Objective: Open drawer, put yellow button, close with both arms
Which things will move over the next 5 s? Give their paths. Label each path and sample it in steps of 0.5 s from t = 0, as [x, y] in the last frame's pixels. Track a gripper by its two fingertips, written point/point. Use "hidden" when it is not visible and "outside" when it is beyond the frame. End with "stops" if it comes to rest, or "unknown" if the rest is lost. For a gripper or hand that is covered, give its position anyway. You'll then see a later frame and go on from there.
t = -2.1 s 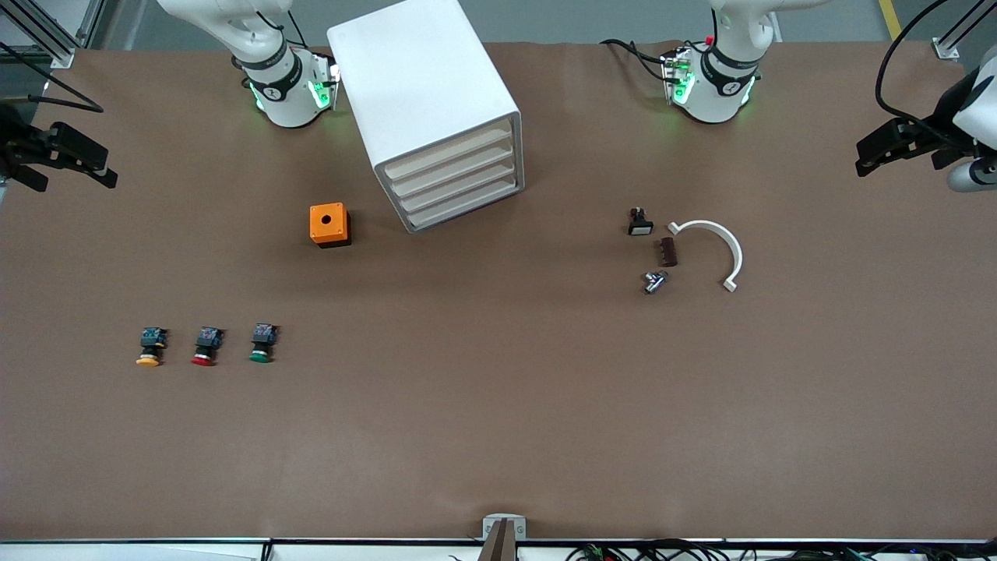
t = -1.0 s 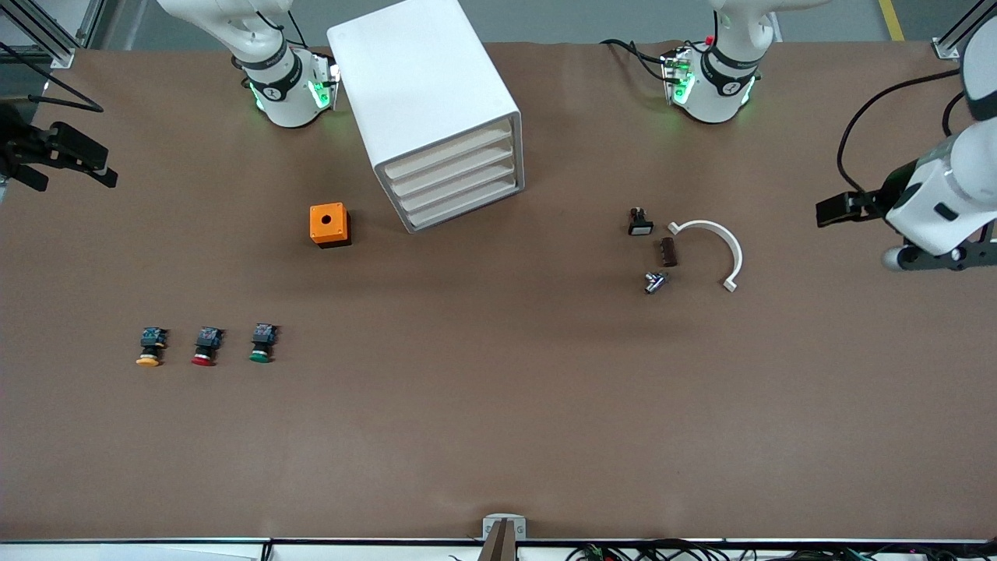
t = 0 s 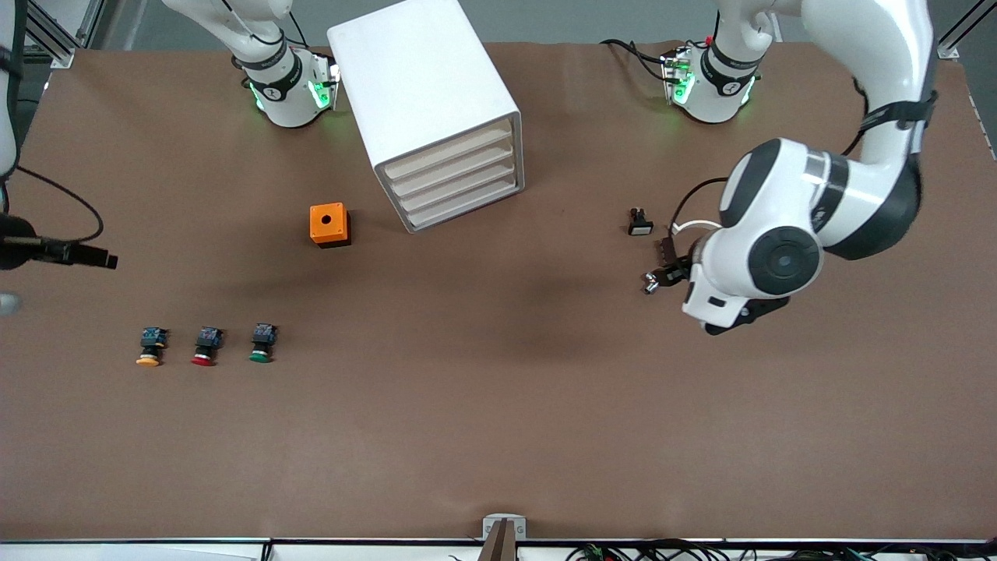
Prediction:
yellow push button: [151, 346] [151, 346] [151, 346] [151, 346] [151, 346] [151, 346] [151, 345] [155, 329] [202, 292] [311, 235] [396, 201]
white drawer: [428, 98] [428, 98] [428, 98] [428, 98] [428, 98] [428, 98] [431, 104] [451, 150] [459, 174] stops
robot's left gripper: [667, 266]/[713, 243] [600, 258]/[635, 225] [536, 235]/[549, 192] [504, 210]/[498, 170] [478, 180]/[467, 154] [459, 158]/[449, 138] [456, 150]/[454, 145] [484, 197]/[482, 192] [503, 226]/[498, 211] [540, 265]/[533, 231] [577, 298]/[583, 250]
robot's right gripper: [62, 257]/[113, 263] [58, 320]/[104, 327] [84, 353]/[128, 357] [120, 352]/[161, 354] [130, 343]/[170, 343] [137, 343]/[167, 343] [143, 342]/[161, 342] [152, 323]/[170, 327] [207, 281]/[223, 292] [317, 221]/[331, 237] [405, 185]/[417, 202]

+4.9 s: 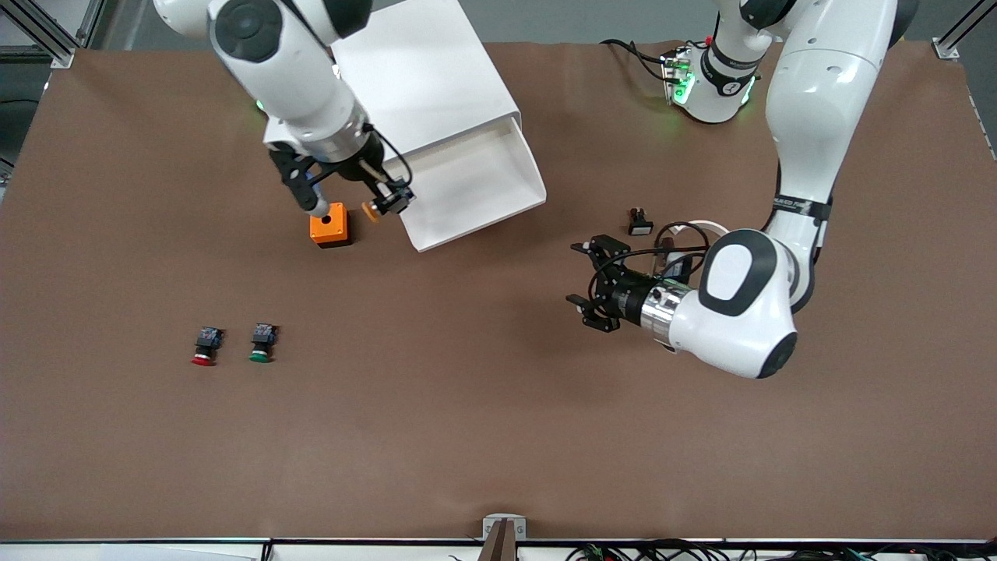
yellow push button: [383, 203] [439, 195] [462, 193] [468, 194] [473, 195] [477, 196] hidden hidden hidden hidden hidden
white drawer: [460, 175] [460, 175] [460, 175] [460, 175] [460, 175] [457, 169] [448, 146] [439, 123] [430, 102] stops
robot's left gripper: [569, 292]/[572, 245] [610, 309]/[624, 259] [636, 312]/[653, 263] [621, 304]/[653, 265] [589, 291]/[631, 265] [515, 264]/[559, 247] [478, 226]/[521, 211] [453, 189]/[494, 172] [445, 167]/[484, 148] [473, 206]/[511, 183] [569, 289]/[609, 258]
robot's right gripper: [388, 190]/[400, 207] [443, 184]/[453, 200] [466, 183]/[474, 200] [478, 178]/[491, 201] [432, 178]/[466, 212] [291, 236]/[337, 261] [143, 255]/[199, 258] [79, 253]/[137, 255] [64, 252]/[123, 256] [52, 246]/[114, 249] [50, 222]/[113, 224]

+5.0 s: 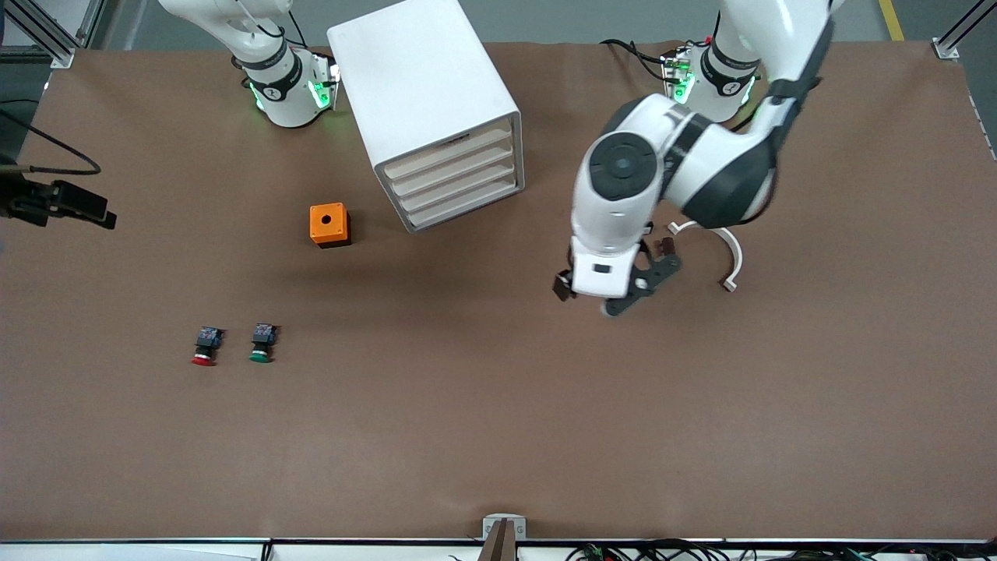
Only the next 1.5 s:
robot's left gripper: [575, 292]/[615, 261] [720, 297]/[771, 269] [812, 238]/[877, 219] [857, 169]/[923, 157]
robot's right gripper: [50, 220]/[112, 222] [44, 174]/[108, 176] [47, 177]/[112, 177] [37, 177]/[104, 175]

